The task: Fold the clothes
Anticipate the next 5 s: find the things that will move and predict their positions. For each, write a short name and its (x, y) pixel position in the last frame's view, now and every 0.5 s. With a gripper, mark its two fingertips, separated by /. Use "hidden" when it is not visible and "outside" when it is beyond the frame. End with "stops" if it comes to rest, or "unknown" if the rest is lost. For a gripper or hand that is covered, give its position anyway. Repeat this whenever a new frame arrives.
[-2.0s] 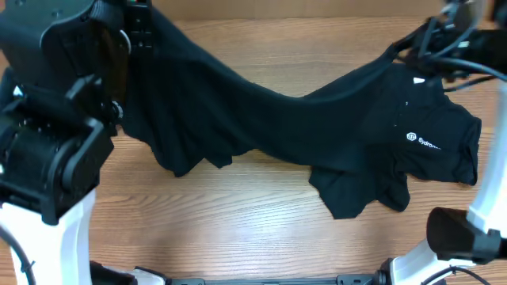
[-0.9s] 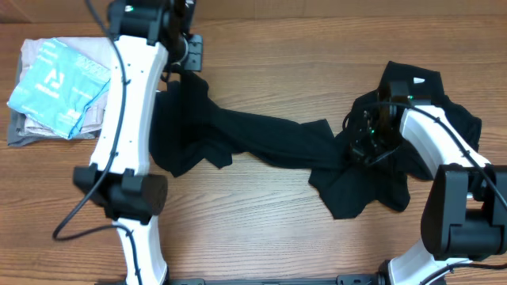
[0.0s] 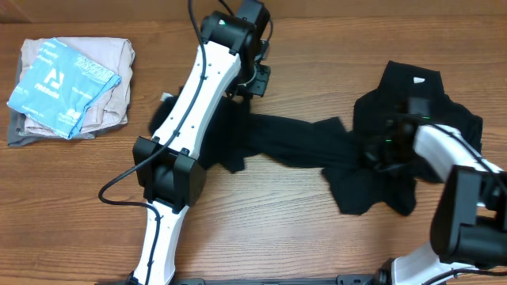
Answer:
black T-shirt: (257, 139) (330, 149) (337, 150) (298, 127) (251, 103) (239, 107) (251, 170) (264, 233) (264, 194) (272, 158) (270, 154)
black polo shirt with white logo: (410, 141) (452, 134) (457, 133) stops
robot's left gripper: (252, 94)/(252, 94) (314, 98)/(314, 98) (326, 102)/(326, 102) (221, 26)/(222, 26) (110, 9)/(111, 9) (55, 43)/(56, 43) outside (15, 188)/(15, 188) (128, 69)/(128, 69) (185, 35)/(185, 35) (182, 42)/(213, 35)
robot's right gripper: (368, 162)/(368, 163) (445, 165)/(445, 165) (447, 143)/(447, 143) (421, 75)/(421, 75) (458, 35)/(458, 35) (501, 48)/(501, 48) outside outside (453, 86)/(453, 86) (379, 52)/(379, 53) (341, 31)/(365, 45)

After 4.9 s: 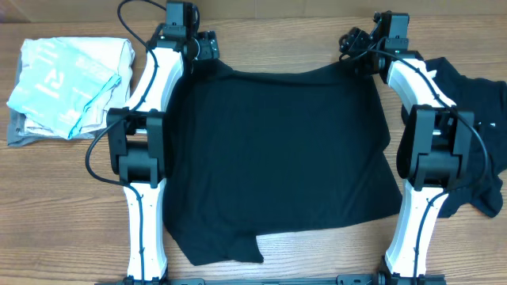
black T-shirt: (270, 154) (270, 154) (270, 154) (270, 154) (268, 150) (262, 140) stops
robot's left gripper: (186, 49)/(214, 43) (141, 11)/(146, 9) (189, 67)/(190, 67) (196, 79)/(196, 79) (189, 78)/(189, 78) (172, 64)/(173, 64) (139, 21)/(170, 12) (127, 19)/(172, 8) (156, 59)/(220, 62) (140, 188)/(193, 176) (169, 224)/(212, 213)
robot's right gripper: (341, 39)/(361, 51) (373, 29)/(389, 41) (364, 53)/(364, 53) (355, 68)/(355, 68) (356, 62)/(356, 62) (358, 53)/(359, 54) (352, 31)/(377, 40) (396, 22)/(431, 39) (406, 70)/(443, 91) (377, 153)/(411, 174) (361, 177)/(391, 198)

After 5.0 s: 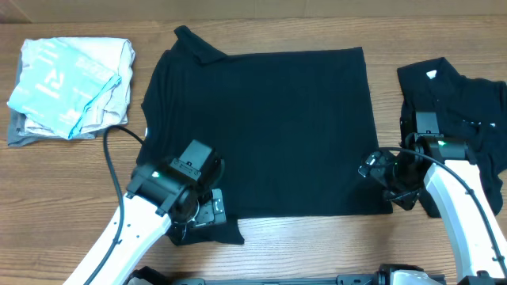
robot's left gripper: (169, 224)/(212, 213) (169, 247)/(205, 231) (172, 256)/(200, 242) (170, 251)/(195, 233) (182, 243)/(186, 239) (177, 235)/(193, 226) (176, 226)/(200, 213) (176, 224)/(201, 211) (174, 225)/(202, 212) (165, 239)/(199, 220) (167, 255)/(196, 229)
robot's right gripper: (361, 177)/(391, 198) (361, 174)/(390, 194) (361, 172)/(389, 191) (361, 169)/(389, 189) (361, 170)/(389, 189) (368, 174)/(396, 196) (384, 195)/(398, 213) (377, 205)/(390, 224) (379, 208)/(385, 217) (382, 211)/(383, 213) (382, 211)/(383, 213)

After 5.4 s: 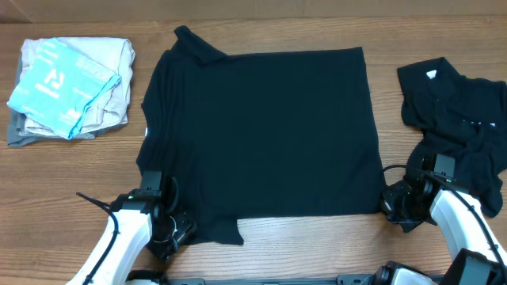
black T-shirt: (261, 138) (261, 139) (259, 141) (258, 146) (257, 150) (258, 144) (258, 135) (258, 130) stops
robot's left gripper: (173, 252)/(191, 232) (195, 246)/(195, 245) (187, 233)/(187, 233) (181, 248)/(181, 248) (179, 255)/(179, 255) (178, 236)/(178, 236) (178, 205)/(178, 205) (173, 168)/(174, 168) (173, 158)/(174, 158) (157, 154)/(179, 147) (162, 164)/(171, 161)
robot's right gripper: (381, 209)/(383, 212) (382, 209)/(382, 209) (387, 205)/(387, 205) (397, 205)/(397, 205) (401, 200)/(401, 200) (405, 191)/(405, 191) (399, 158)/(399, 158) (386, 135)/(386, 135) (372, 122)/(373, 122) (356, 104)/(381, 122) (374, 139)/(375, 139)

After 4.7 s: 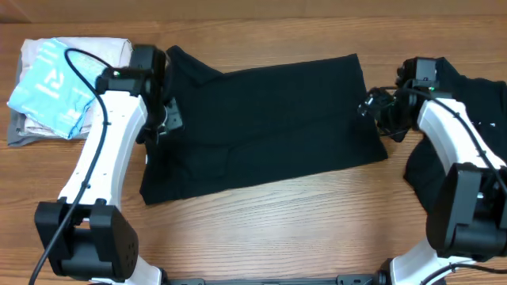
robot's left gripper: (154, 137)/(173, 130) (162, 185)/(172, 181) (156, 190)/(167, 186) (150, 195)/(161, 190) (147, 199)/(155, 195) (145, 136)/(148, 134) (186, 167)/(186, 167) (163, 158)/(178, 154) (162, 168)/(174, 166) (166, 173)/(175, 172) (170, 174)/(170, 174)
robot's right gripper: (359, 114)/(382, 130) (374, 143)/(374, 143) (375, 154)/(375, 154) (378, 168)/(378, 168) (381, 181)/(381, 181) (360, 145)/(363, 146) (356, 142)/(359, 143) stops

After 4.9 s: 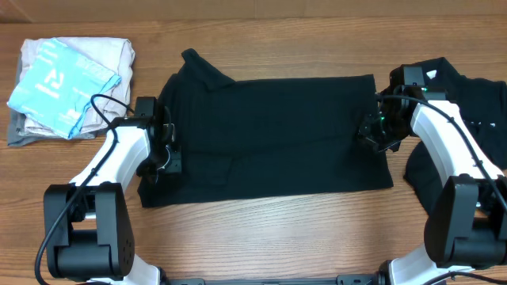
robot's left gripper: (169, 174)/(172, 174) (168, 186)/(168, 186) (158, 178)/(172, 175) (184, 158)/(184, 158) (183, 155)/(184, 155) (201, 108)/(201, 108) (219, 158)/(219, 158) (221, 157)/(222, 157) (221, 161)/(222, 161) (220, 100)/(226, 99) (187, 47)/(205, 48)
robot's right gripper: (353, 140)/(361, 144) (353, 140)/(361, 144) (353, 141)/(359, 144) (353, 142)/(357, 144) (352, 140)/(359, 143) (354, 126)/(365, 131) (355, 128)/(367, 133) (356, 127)/(368, 133) (356, 127)/(370, 132) (360, 115)/(375, 122) (371, 62)/(387, 68)

